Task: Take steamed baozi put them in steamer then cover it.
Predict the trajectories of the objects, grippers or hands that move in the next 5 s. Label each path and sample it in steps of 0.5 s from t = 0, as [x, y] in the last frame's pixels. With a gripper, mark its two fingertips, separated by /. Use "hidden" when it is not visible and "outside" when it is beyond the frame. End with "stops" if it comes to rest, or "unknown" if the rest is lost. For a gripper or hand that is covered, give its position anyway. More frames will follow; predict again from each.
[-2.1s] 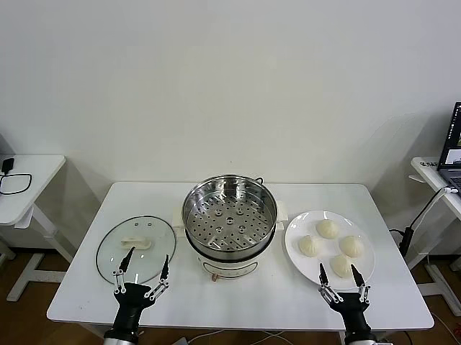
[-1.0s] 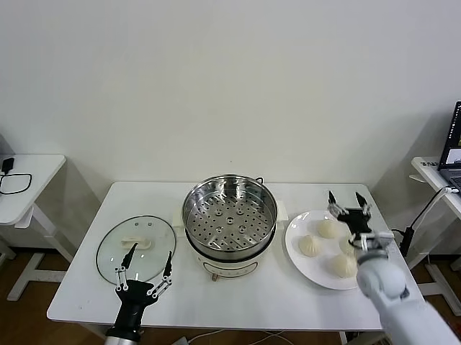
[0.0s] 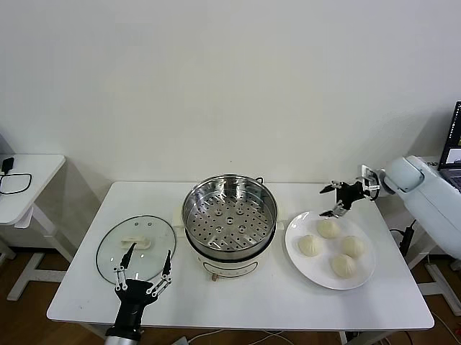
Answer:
white baozi: [328, 229] [328, 229] [327, 229] [318, 219] [296, 197] [274, 174] [251, 185] [230, 196] [228, 200] stops
robot's left gripper: [134, 246]/[170, 253] [132, 246]/[168, 253] [130, 246]/[167, 252] [128, 244]/[164, 251] [130, 243]/[166, 249] [130, 243]/[167, 249] [126, 241]/[164, 248] stops
robot's right gripper: [325, 199]/[328, 222] [329, 210]/[335, 232] [326, 216]/[333, 238] [325, 219]/[331, 236] [304, 189]/[316, 207] [253, 172]/[274, 183] [227, 188]/[249, 193] [219, 199]/[241, 202] [217, 199]/[243, 203] [244, 176]/[268, 191] [299, 194]/[312, 217]

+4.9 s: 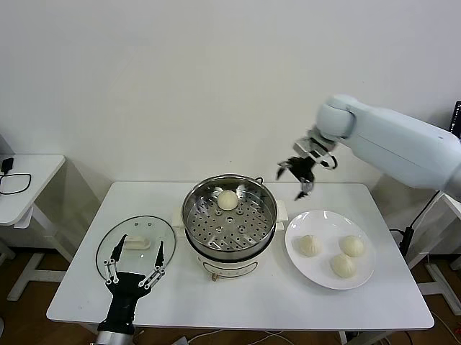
white baozi: [310, 245] [310, 245] [310, 245] [309, 245] [310, 238] [300, 212] [256, 192] [216, 208] [207, 219] stops
robot's right gripper: [292, 186]/[306, 209] [312, 220]/[321, 243] [308, 230]/[316, 254] [305, 234]/[312, 256] [308, 231]/[315, 249] [293, 191]/[301, 209] [241, 189]/[250, 208] [209, 204]/[216, 223] [204, 212]/[210, 231] [204, 209]/[212, 234] [245, 187]/[255, 212]

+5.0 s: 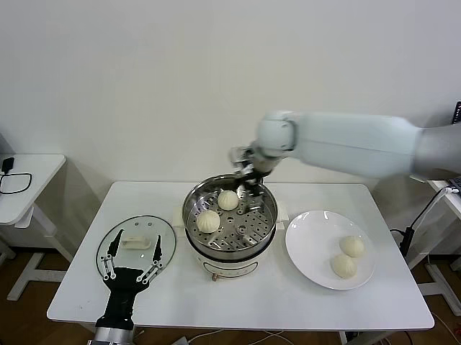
white baozi: [344, 266] [344, 266] [344, 266] [344, 266] [340, 254] [335, 239] [282, 187] [249, 208] [241, 229] [239, 236] [238, 236]
robot's left gripper: [122, 233]/[160, 238] [121, 233]/[160, 239] [119, 234]/[158, 239] [116, 234]/[155, 239] [114, 234]/[153, 238] [114, 232]/[154, 237] [116, 231]/[156, 236] [116, 231]/[156, 235] [114, 230]/[154, 235] stops
robot's right gripper: [245, 187]/[255, 212] [320, 203]/[334, 227] [337, 240]/[353, 264] [336, 251]/[352, 274] [338, 255]/[351, 275] [325, 225]/[339, 243] [269, 182]/[288, 195] [237, 212]/[260, 214] [231, 233]/[253, 230] [229, 241]/[252, 236] [226, 238]/[254, 232]

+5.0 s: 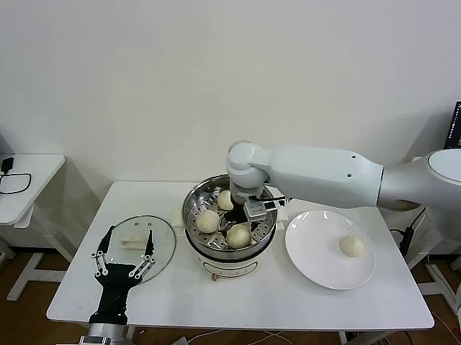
white baozi: [352, 246] [352, 246] [352, 246] [352, 246] [352, 245] [351, 245] [345, 238] [316, 208] [285, 186] [253, 197] [252, 208]
robot's right gripper: [226, 238]/[254, 232] [246, 194]/[274, 205] [320, 184]/[334, 207] [345, 216]/[356, 239] [349, 231]/[359, 254] [349, 232]/[358, 255] [349, 233]/[357, 251] [334, 205]/[343, 222] [276, 176]/[286, 193] [249, 191]/[259, 207] [250, 202]/[260, 218]

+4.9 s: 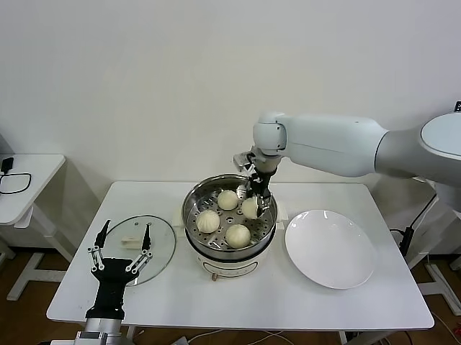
robot's left gripper: [109, 224]/[149, 228] [107, 223]/[147, 227] [105, 222]/[146, 226] [104, 215]/[144, 221] [107, 206]/[144, 216] [119, 220]/[141, 235] [128, 236]/[137, 251] [129, 233]/[135, 249] [131, 228]/[137, 243] [131, 223]/[137, 238] [133, 228]/[136, 235]
robot's right gripper: [250, 201]/[259, 217] [251, 202]/[262, 221] [250, 199]/[263, 220] [224, 166]/[230, 194] [274, 111]/[250, 131] [343, 161]/[314, 163] [355, 196]/[327, 194] [350, 210]/[322, 207] [347, 214]/[319, 212] stops

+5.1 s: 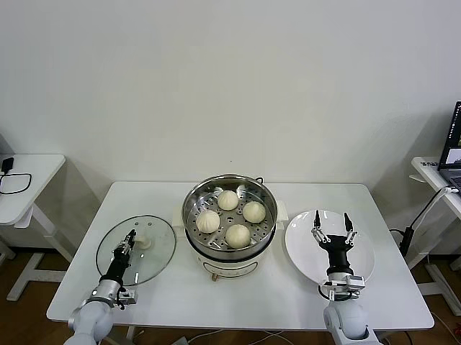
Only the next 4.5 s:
glass lid with white handle: [136, 250] [124, 241] [119, 213] [173, 191] [220, 200] [225, 205] [230, 211] stops
robot's left gripper: [134, 229]/[136, 235] [128, 229]/[129, 231] [102, 190]/[104, 192] [161, 165]/[163, 168] [216, 176]/[217, 179] [230, 183]/[231, 186] [230, 186]/[230, 189] [230, 187]/[230, 190] [229, 184]/[229, 195] [217, 185]/[224, 207]

